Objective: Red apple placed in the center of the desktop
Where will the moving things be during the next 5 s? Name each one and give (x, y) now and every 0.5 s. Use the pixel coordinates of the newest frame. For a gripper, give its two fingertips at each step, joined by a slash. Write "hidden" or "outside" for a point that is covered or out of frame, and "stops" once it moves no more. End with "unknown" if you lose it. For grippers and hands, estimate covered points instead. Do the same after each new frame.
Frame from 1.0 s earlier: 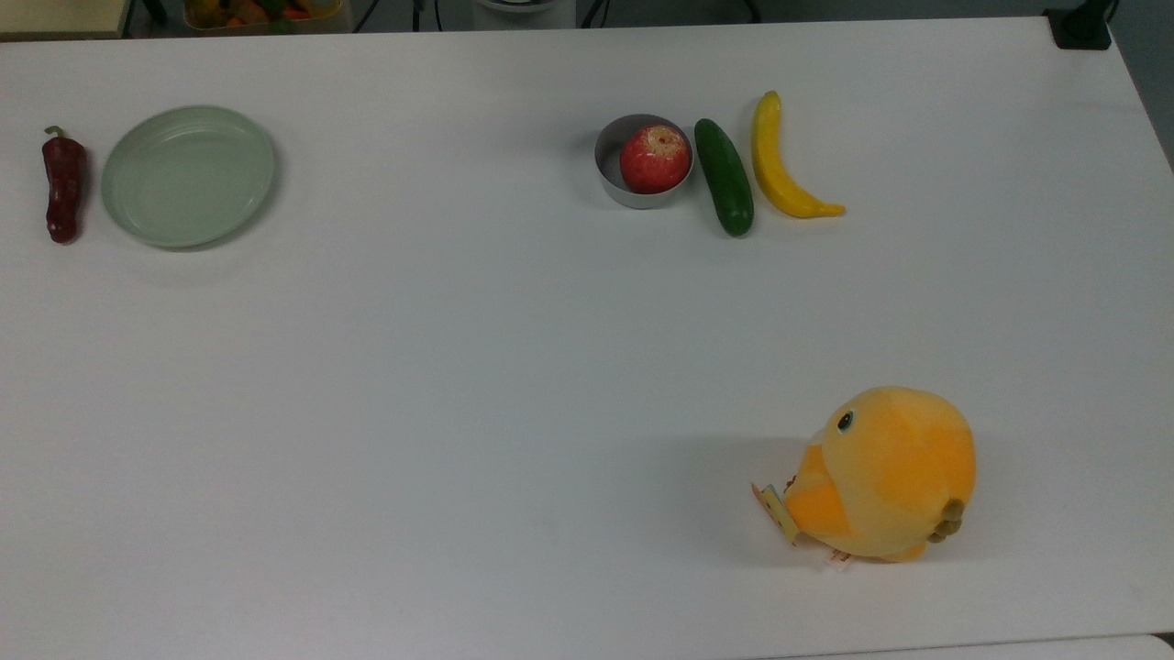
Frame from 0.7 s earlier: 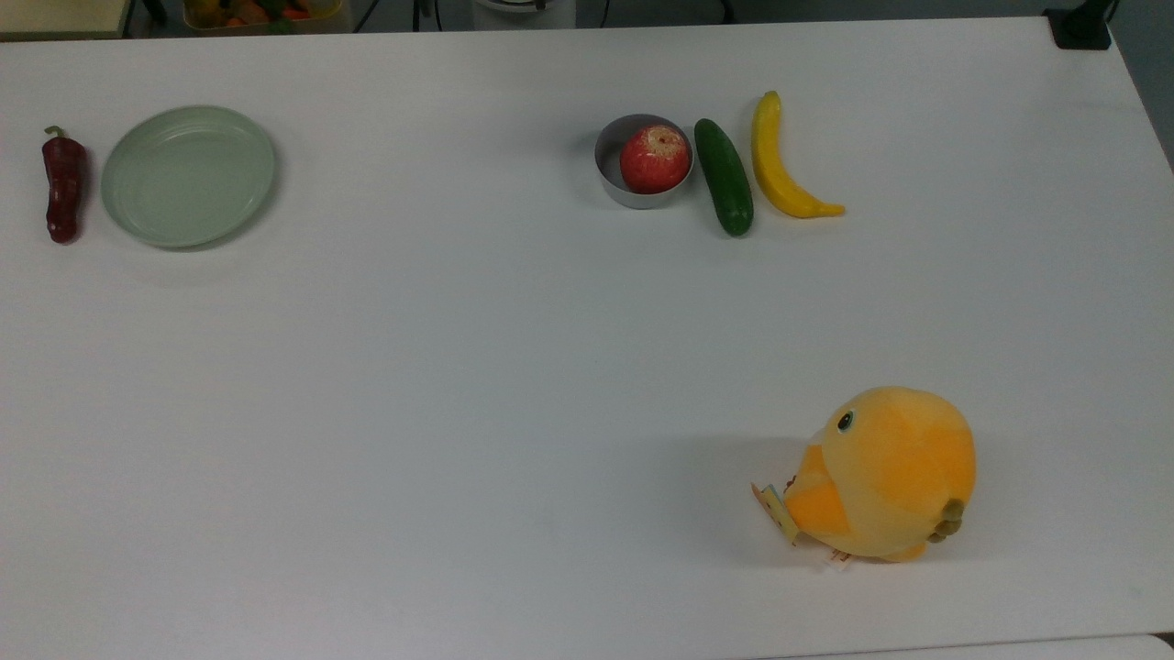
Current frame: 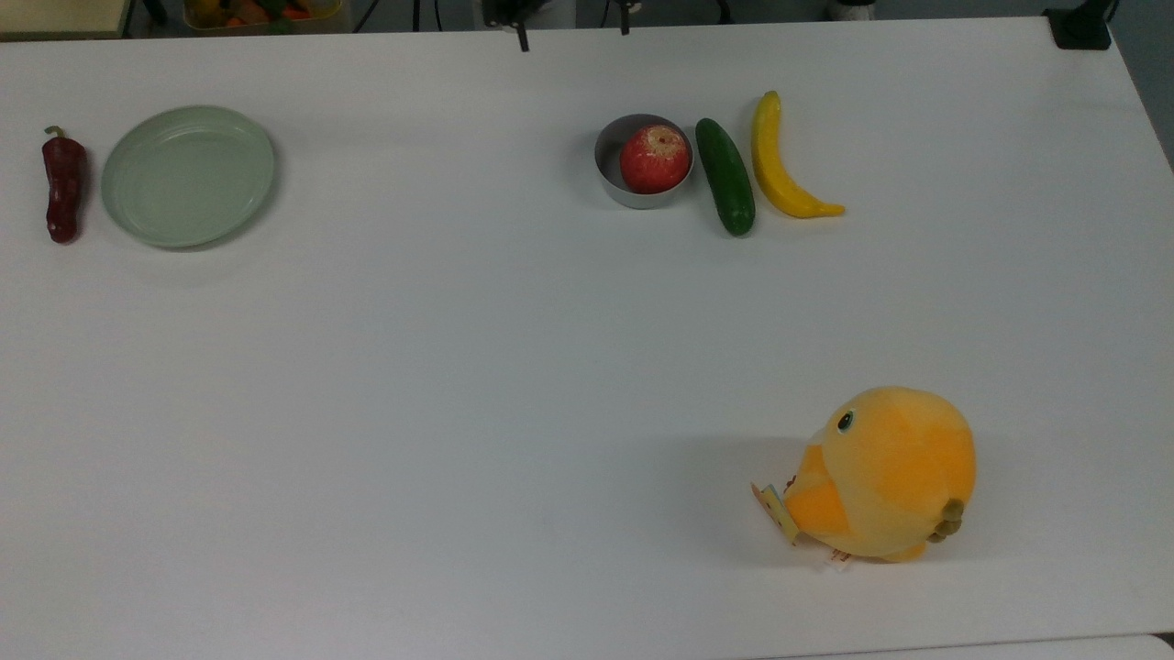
red apple: (655, 160) (655, 160) (655, 160) (655, 160) (655, 160) (655, 160) (652, 154) (629, 122) (575, 89) (523, 91) (465, 180)
gripper: (528, 42)/(618, 27) (574, 69)/(653, 50) (605, 115)/(677, 94) (619, 144)/(688, 122) (617, 158)/(684, 135) (623, 158)/(677, 140) (625, 156)/(674, 139) (607, 117)/(659, 100) (527, 62)/(589, 42) (496, 63)/(561, 44) (415, 168)/(482, 156)

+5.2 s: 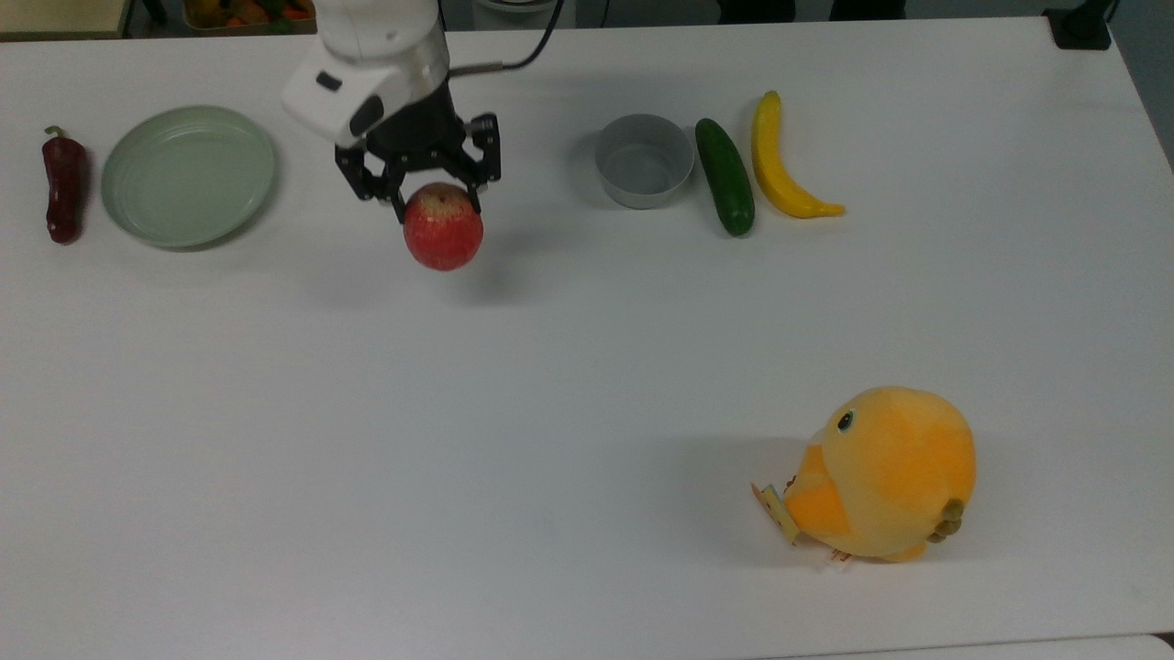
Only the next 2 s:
red apple: (442, 227) (443, 279) (448, 295) (456, 303) (457, 300)
gripper: (407, 215)/(472, 204) (411, 274)/(472, 266) (412, 282)/(475, 273) (397, 278)/(480, 267) (387, 165)/(482, 156)

